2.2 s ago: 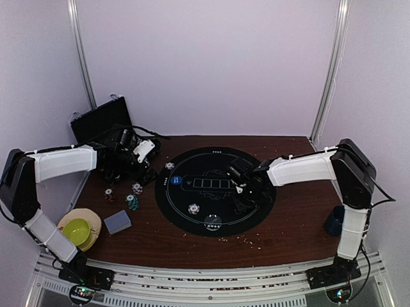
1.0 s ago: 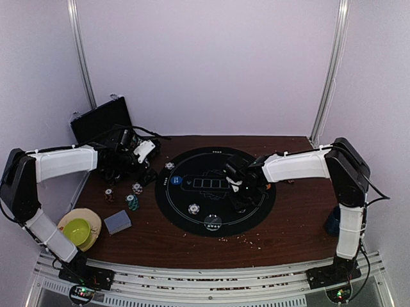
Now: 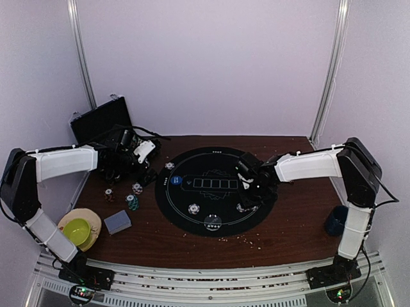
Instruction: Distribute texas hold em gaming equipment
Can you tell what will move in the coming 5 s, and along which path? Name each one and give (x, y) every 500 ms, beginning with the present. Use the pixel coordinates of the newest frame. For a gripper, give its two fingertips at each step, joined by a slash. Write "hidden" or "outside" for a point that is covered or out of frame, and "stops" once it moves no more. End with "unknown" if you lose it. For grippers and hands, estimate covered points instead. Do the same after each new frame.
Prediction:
blue and white poker chip: (242, 207) (242, 207) (242, 207) (242, 207) (242, 207) hidden (251, 210) (253, 212) (254, 213) stops
blue and white poker chip: (242, 208) (242, 208) (242, 208) (242, 208) (242, 208) hidden hidden (250, 212) (250, 212) (253, 210) (255, 209)
right gripper: (243, 209)/(247, 200) (243, 209)/(247, 200) (242, 207)/(247, 198) (241, 209)/(247, 199) (242, 213)/(248, 203) (242, 214)/(247, 204) (240, 212)/(246, 202) (240, 210)/(246, 201) (241, 210)/(245, 201) (245, 207)/(248, 199) (251, 204)/(253, 197)

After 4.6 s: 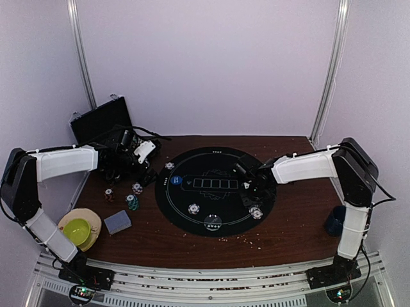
right gripper: (246, 207)/(249, 199) (252, 203)/(254, 196) (249, 201)/(251, 194) (249, 223)/(250, 212) (250, 225)/(252, 214) (252, 222)/(253, 212) (252, 219)/(253, 210) (252, 216)/(254, 207) (252, 214)/(253, 206) (250, 213)/(252, 204) (249, 213)/(252, 203)

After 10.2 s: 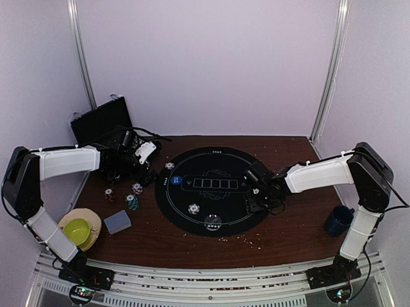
right gripper: (249, 214)/(252, 204) (249, 212)/(252, 202) (250, 210)/(253, 201) (254, 207)/(256, 199) (258, 203)/(260, 195) (261, 202)/(262, 195) (262, 204)/(263, 196) (258, 210)/(259, 201) (252, 216)/(253, 207) (248, 219)/(250, 209) (248, 215)/(250, 206)

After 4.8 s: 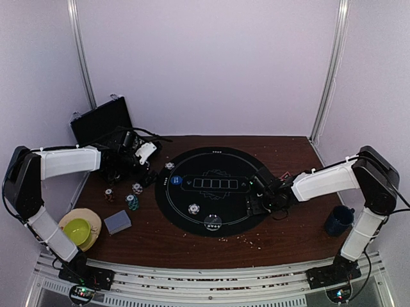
right gripper: (248, 216)/(250, 207) (248, 214)/(250, 205) (252, 214)/(254, 205) (251, 199)/(253, 190) (253, 190)/(256, 183) (255, 191)/(257, 183) (254, 192)/(257, 184) (254, 193)/(257, 185) (254, 195)/(256, 187) (253, 197)/(257, 189) (254, 200)/(258, 191)

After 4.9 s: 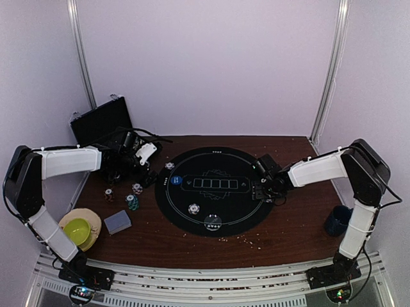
right gripper: (253, 200)/(258, 191) (255, 199)/(259, 191) (257, 199)/(259, 191) (257, 199)/(259, 191) (257, 198)/(259, 191) (257, 198)/(259, 191) (257, 199)/(259, 191) (257, 200)/(259, 192) (257, 200)/(260, 192) (257, 200)/(260, 192) (262, 197)/(263, 189)

